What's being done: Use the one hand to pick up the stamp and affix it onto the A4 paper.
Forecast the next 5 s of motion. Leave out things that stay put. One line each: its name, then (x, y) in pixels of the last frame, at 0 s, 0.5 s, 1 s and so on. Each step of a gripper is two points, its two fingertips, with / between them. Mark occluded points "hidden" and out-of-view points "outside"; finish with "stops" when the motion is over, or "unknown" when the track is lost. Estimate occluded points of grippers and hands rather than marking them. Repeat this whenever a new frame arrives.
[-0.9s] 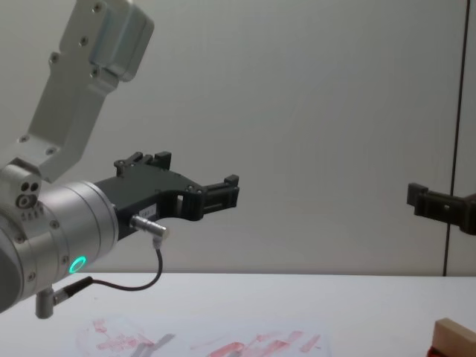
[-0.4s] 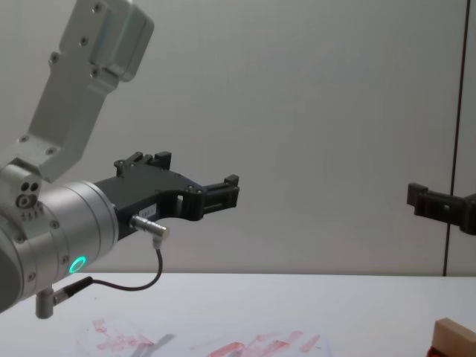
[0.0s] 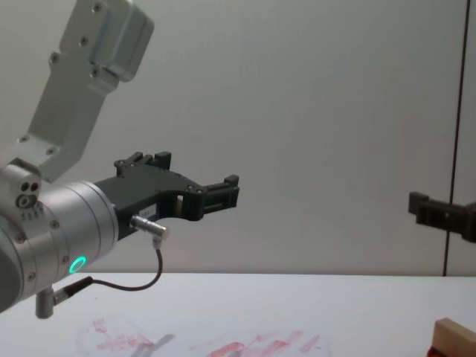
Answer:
wooden stamp: (457, 342) (457, 342) (457, 342) (457, 342) (457, 342) (455, 342) (438, 319) (385, 302) (338, 313) (314, 331) (305, 347)
robot's right gripper: (410, 203)/(475, 190) (425, 259)/outside (439, 312)/outside (431, 332)/outside (426, 340)/(470, 326) (434, 342)/(452, 337) (422, 318)/(434, 313) (366, 296)/(378, 290) (317, 314)/(329, 308) (295, 332)/(306, 325) (287, 352)/(299, 344)

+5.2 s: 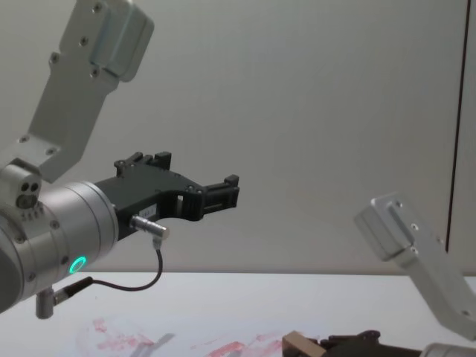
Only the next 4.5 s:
wooden stamp: (303, 353) (301, 355) (306, 345) (330, 299) (389, 277) (435, 294) (454, 311) (460, 331) (462, 344) (462, 344)
robot's right gripper: (286, 356)/(298, 349) outside/(297, 356) outside/(299, 354) (313, 292)/(325, 286) (374, 274)/(387, 269) (420, 293)/(433, 289) (436, 308)/(449, 303) (441, 328)/(456, 322) (426, 333)/(467, 317) (416, 297)/(472, 276)

